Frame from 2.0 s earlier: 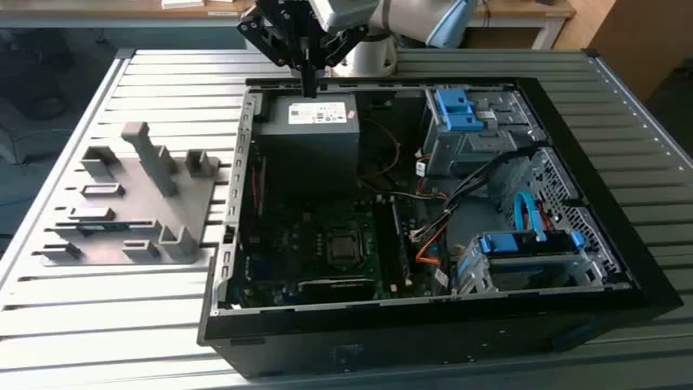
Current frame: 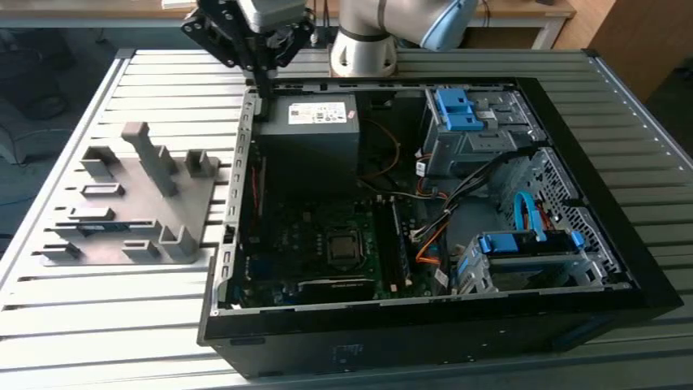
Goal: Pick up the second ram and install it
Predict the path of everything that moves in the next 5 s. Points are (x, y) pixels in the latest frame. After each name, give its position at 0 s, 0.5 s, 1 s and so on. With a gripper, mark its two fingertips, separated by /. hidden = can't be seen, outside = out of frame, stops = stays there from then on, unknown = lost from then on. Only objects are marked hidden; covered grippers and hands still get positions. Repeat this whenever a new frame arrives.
gripper: (267, 96)/(267, 96) (250, 96)/(250, 96) (233, 96)/(233, 96) (219, 97)/(218, 97) (201, 97)/(201, 97) (184, 97)/(184, 97) (169, 98)/(169, 98) (153, 98)/(153, 98) (140, 98)/(140, 98) (127, 99)/(127, 99) (112, 100)/(112, 100)

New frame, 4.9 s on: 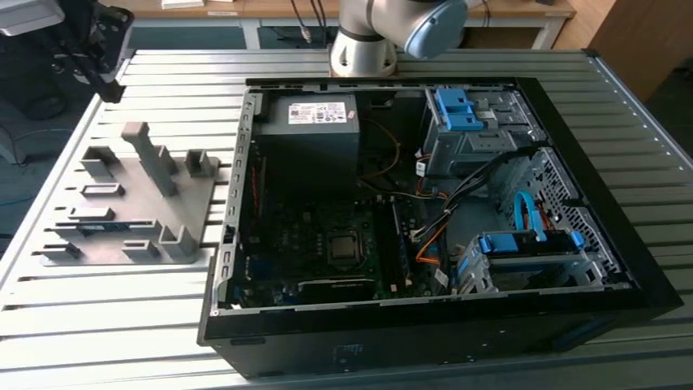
gripper: (115, 100)/(115, 100) (105, 103)/(105, 103) (99, 108)/(99, 108) (91, 110)/(91, 110) (86, 112)/(85, 112) (81, 113)/(81, 113) (76, 114)/(76, 114) (72, 116)/(72, 116) (72, 118)/(72, 118) stops

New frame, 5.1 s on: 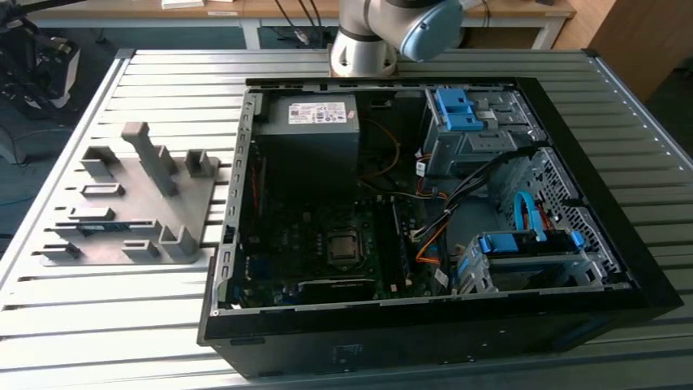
gripper: (69, 122)/(69, 122) (68, 124)/(68, 124) (66, 125)/(66, 125) (65, 127)/(65, 127) (64, 129)/(64, 129) (64, 131)/(64, 131) (67, 135)/(66, 135) (69, 139)/(69, 139) (71, 142)/(71, 142) (72, 145)/(72, 145) (74, 148)/(74, 148)

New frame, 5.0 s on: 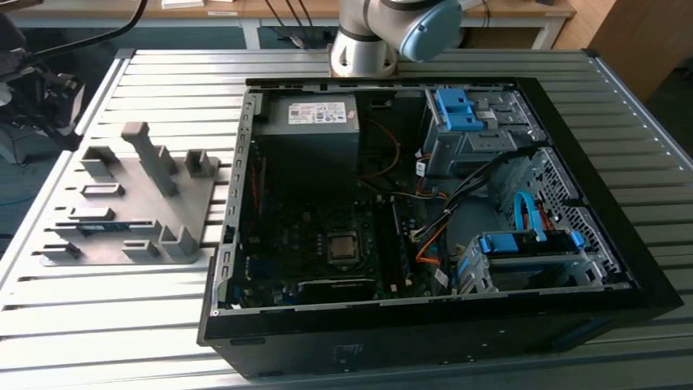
gripper: (74, 148)/(74, 148) (76, 151)/(76, 151) (78, 154)/(78, 154) (81, 159)/(81, 159) (79, 165)/(79, 165) (78, 169)/(78, 169) (73, 170)/(72, 170) (77, 176)/(77, 176) (82, 181)/(82, 181) (83, 185)/(83, 185) (84, 187)/(84, 187)

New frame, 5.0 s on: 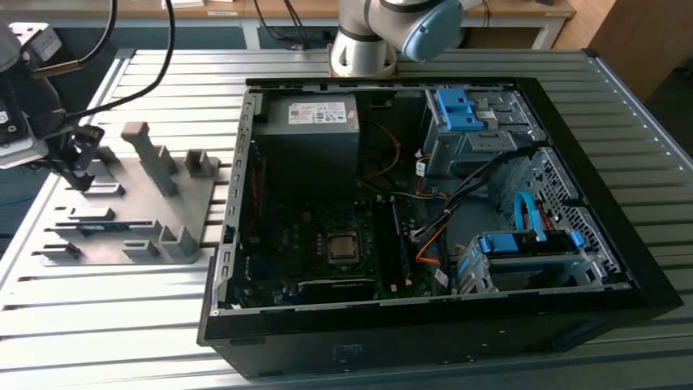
gripper: (84, 187)/(84, 187) (85, 190)/(85, 190) (85, 191)/(85, 191) (86, 193)/(86, 193) (87, 196)/(87, 196) (88, 202)/(87, 202) (89, 210)/(89, 210) (91, 214)/(91, 214) stops

